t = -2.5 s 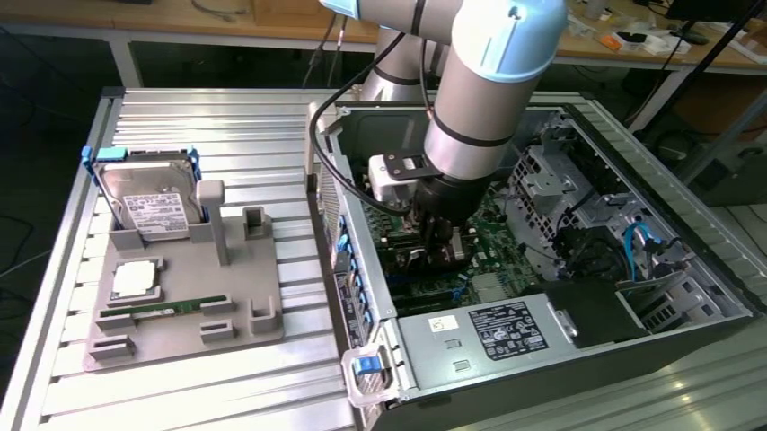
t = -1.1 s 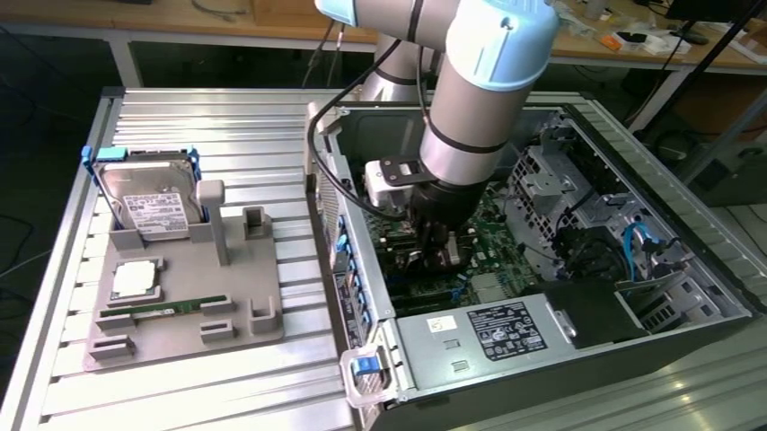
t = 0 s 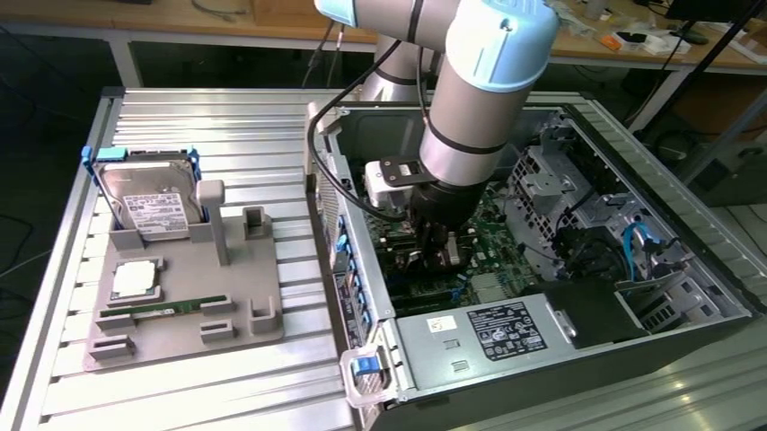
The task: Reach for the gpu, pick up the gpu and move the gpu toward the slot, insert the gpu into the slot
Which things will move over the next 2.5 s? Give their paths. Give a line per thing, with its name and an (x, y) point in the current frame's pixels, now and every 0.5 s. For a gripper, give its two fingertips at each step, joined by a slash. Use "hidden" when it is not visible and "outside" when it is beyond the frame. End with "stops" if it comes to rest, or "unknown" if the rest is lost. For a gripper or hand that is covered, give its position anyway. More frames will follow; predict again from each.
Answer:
gripper: (421, 255)/(424, 266) (420, 255)/(424, 266) (421, 251)/(426, 267) (423, 244)/(429, 260) (425, 239)/(431, 255) (426, 237)/(432, 252)

